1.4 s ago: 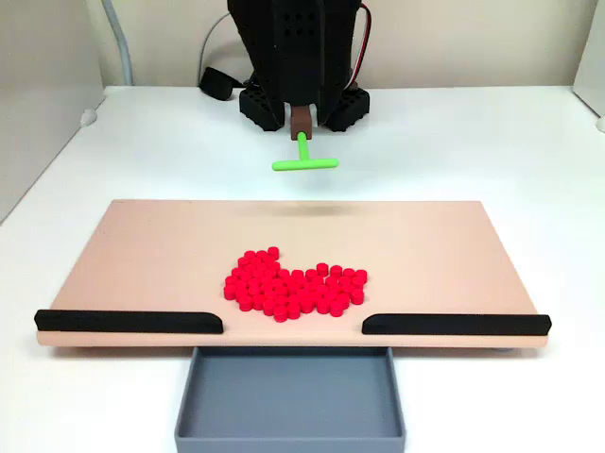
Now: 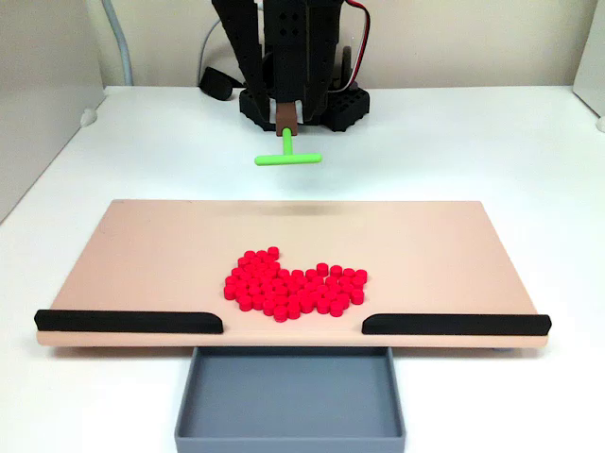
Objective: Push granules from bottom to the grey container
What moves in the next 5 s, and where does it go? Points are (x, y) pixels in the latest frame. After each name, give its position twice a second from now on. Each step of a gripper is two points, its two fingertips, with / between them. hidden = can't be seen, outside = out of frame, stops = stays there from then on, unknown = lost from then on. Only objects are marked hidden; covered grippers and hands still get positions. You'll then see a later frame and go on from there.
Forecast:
green T-shaped pusher with brown handle: (287, 137) (285, 137) (279, 146) (270, 161) (262, 175) (266, 191) (266, 213) (266, 216) (265, 224) (260, 235) (263, 224)
black robot gripper: (270, 119)/(302, 119) (269, 119)/(300, 119) (263, 128)/(294, 128) (254, 142)/(286, 142) (246, 157)/(277, 157) (251, 172)/(283, 172) (251, 193)/(283, 193) (251, 196)/(283, 196) (248, 203)/(281, 203) (243, 215)/(278, 215) (246, 204)/(281, 204)

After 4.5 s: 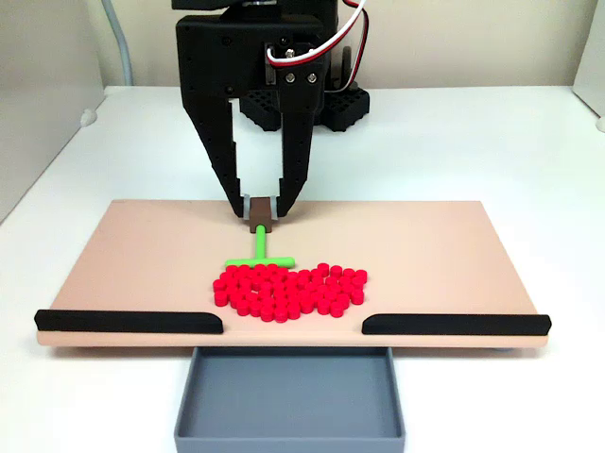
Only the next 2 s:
green T-shaped pusher with brown handle: (260, 235) (263, 224) (278, 172) (293, 152) (307, 133)
black robot gripper: (243, 215)/(278, 215) (246, 204)/(281, 204) (260, 153)/(294, 153) (276, 135)/(309, 135) (291, 116)/(323, 116)

